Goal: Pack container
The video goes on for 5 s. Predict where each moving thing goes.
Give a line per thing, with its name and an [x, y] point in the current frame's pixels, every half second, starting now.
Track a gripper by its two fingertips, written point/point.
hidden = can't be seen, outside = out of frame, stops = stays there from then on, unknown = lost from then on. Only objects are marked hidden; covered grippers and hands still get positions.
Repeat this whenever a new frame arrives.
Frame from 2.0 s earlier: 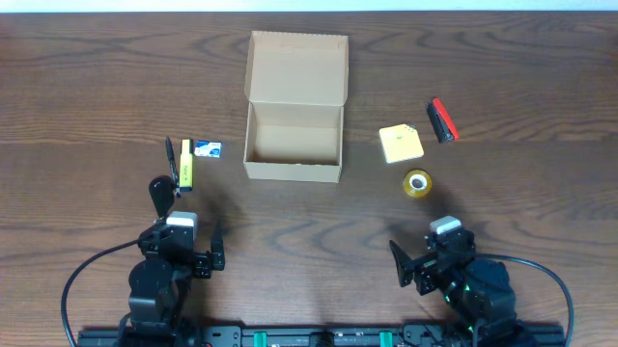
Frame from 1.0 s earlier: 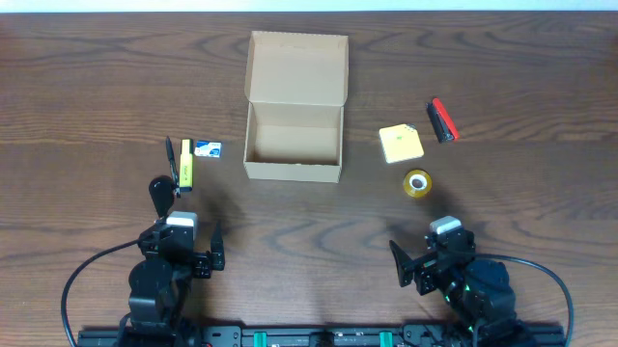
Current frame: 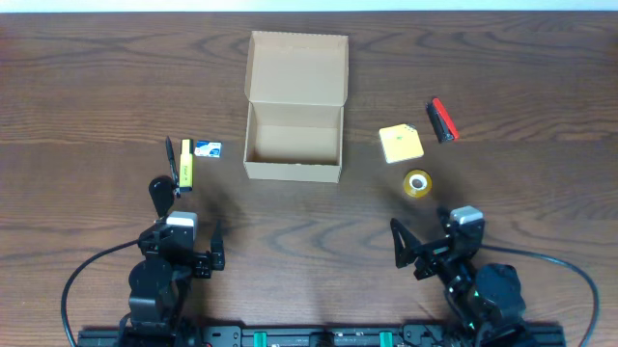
yellow sticky note pad: [401, 143] [401, 143] [401, 143] [401, 143] [401, 143] [401, 143] [401, 143] [401, 143] [401, 143] [402, 139] [406, 120]
robot's right gripper: [394, 221]/[437, 210] [394, 219]/[433, 211] [387, 194]/[433, 184] [368, 161]/[415, 147] [387, 147]/[431, 135] [382, 152]/[423, 141] [388, 145]/[429, 136] [383, 146]/[424, 138] [381, 143]/[421, 135] [385, 140]/[415, 134] [386, 136]/[417, 133]

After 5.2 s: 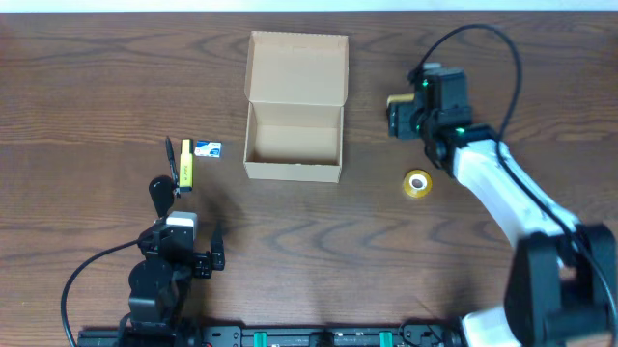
yellow sticky note pad: [408, 112] [334, 121] [275, 130] [275, 133] [275, 137] hidden hidden hidden hidden [273, 151] [273, 151]
robot's right gripper: [391, 111]/[425, 108] [325, 96]/[361, 94] [252, 134]/[285, 129] [249, 118]/[284, 117] [260, 126]/[293, 131] [261, 132]/[294, 137] [260, 133]/[292, 138] [258, 133]/[294, 138] [256, 133]/[295, 139] [258, 125]/[298, 128] [332, 89]/[383, 81]

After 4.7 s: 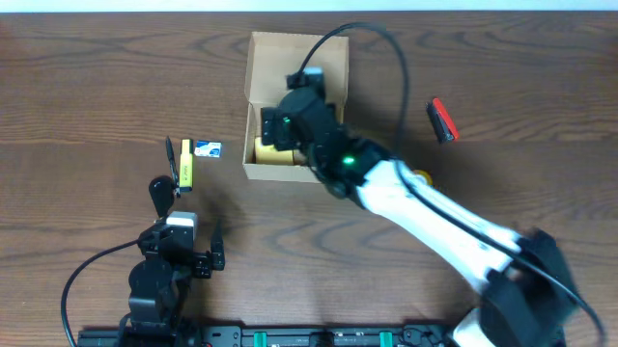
robot's right gripper: [264, 110]/[309, 107] [389, 82]/[441, 80] [438, 94]/[488, 92] [432, 106]/[476, 101] [429, 118]/[465, 112] [431, 122]/[458, 118] [437, 121]/[450, 119] [436, 118]/[447, 116] [356, 66]/[367, 58] [289, 111]/[294, 99] [286, 127]/[289, 115]

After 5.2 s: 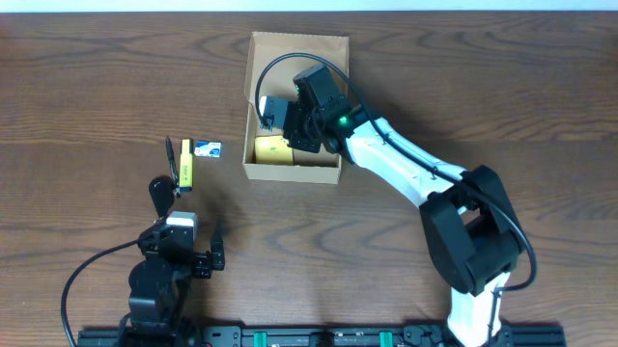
yellow sticky note pad: [273, 151] [273, 151] [273, 151] [274, 150] [274, 150] [274, 149] [274, 149] [275, 150] [279, 153] [283, 155] [286, 157]
robot's right gripper: [284, 129]/[287, 118] [281, 129]/[283, 118] [280, 128]/[283, 117] [278, 132]/[284, 112] [271, 131]/[279, 105] [299, 130]/[319, 107] [332, 129]/[362, 126] [334, 144]/[363, 143] [351, 147]/[379, 145] [354, 147]/[382, 145] [356, 114]/[390, 111]

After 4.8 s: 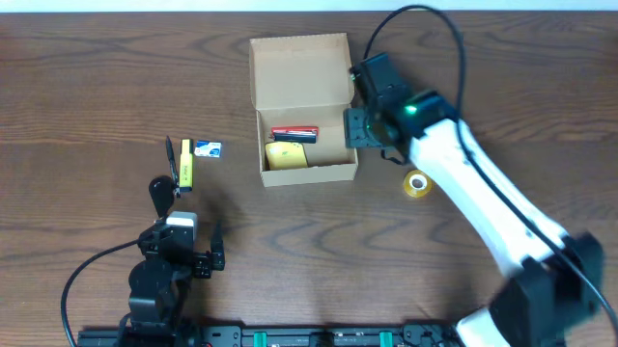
yellow tape roll: [417, 183] [417, 183] [417, 183] [417, 183] [417, 183] [417, 183] [417, 183] [418, 183] [420, 183] [419, 180] [390, 128]
robot's right gripper: [352, 127]/[383, 125] [378, 112]/[413, 111] [403, 112]/[441, 113] [422, 114]/[466, 119] [399, 155]/[438, 154] [394, 180]/[436, 177] [396, 186]/[435, 183] [407, 183]/[434, 181] [407, 181]/[433, 179] [408, 180]/[430, 178] [388, 104]/[411, 99]

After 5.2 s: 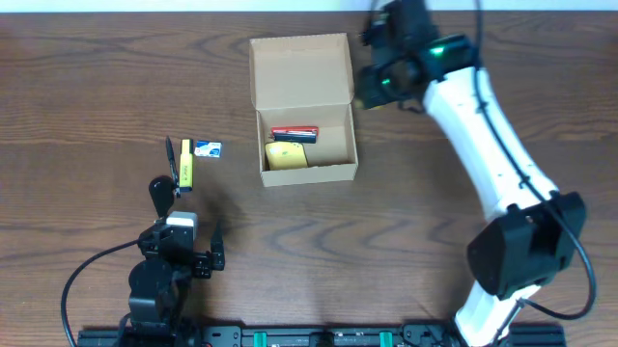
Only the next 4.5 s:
yellow tape roll: [371, 95] [339, 149] [338, 151] [337, 152] stops
robot's right gripper: [352, 95]/[375, 87] [324, 138]/[346, 130] [325, 147]/[347, 139] [317, 149]/[339, 142] [320, 149]/[342, 144] [326, 146]/[349, 143] [324, 146]/[350, 142] [316, 122]/[345, 118] [334, 136]/[368, 121] [389, 210]/[425, 187]

